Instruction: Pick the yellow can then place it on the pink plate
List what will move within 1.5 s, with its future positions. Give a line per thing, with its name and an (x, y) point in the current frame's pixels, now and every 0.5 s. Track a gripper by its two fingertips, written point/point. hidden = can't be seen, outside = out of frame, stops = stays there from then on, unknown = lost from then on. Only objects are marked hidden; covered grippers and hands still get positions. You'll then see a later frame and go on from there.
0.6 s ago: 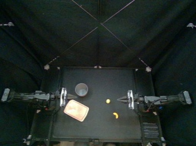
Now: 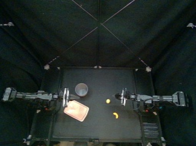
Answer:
right gripper: (112, 96)/(112, 96) (111, 93)/(111, 98) (109, 94)/(108, 102) (107, 97)/(106, 105)

